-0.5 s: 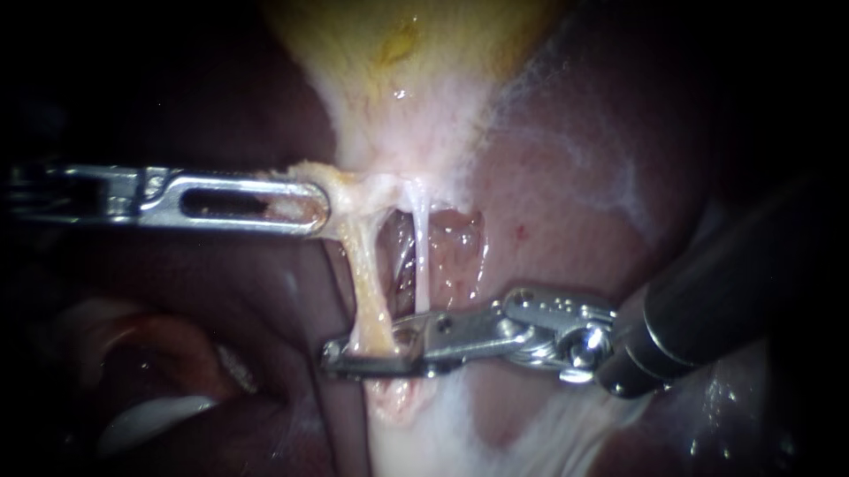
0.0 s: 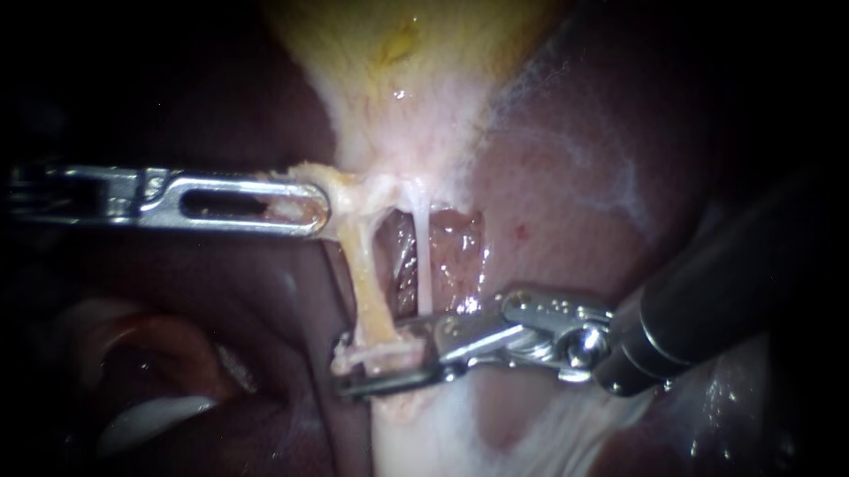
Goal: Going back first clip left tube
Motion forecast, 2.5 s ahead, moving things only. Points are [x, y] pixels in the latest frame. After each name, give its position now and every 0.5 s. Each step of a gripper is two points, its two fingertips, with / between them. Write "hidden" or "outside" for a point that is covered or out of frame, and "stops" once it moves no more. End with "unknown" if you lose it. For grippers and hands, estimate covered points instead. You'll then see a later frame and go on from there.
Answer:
yellowish tissue tube: [363, 269] [362, 268] [361, 268] [374, 271] [387, 274] [401, 277]
left gripper: [330, 212]/[325, 203] [328, 212]/[322, 203] [326, 213]/[321, 204] [348, 216]/[343, 206] [371, 218]/[365, 208] [393, 220]/[387, 211]
right gripper: [342, 339]/[338, 388] [356, 314]/[354, 388] [423, 281]/[427, 363] [452, 265]/[456, 348] [481, 248]/[485, 334] [509, 232]/[515, 319]

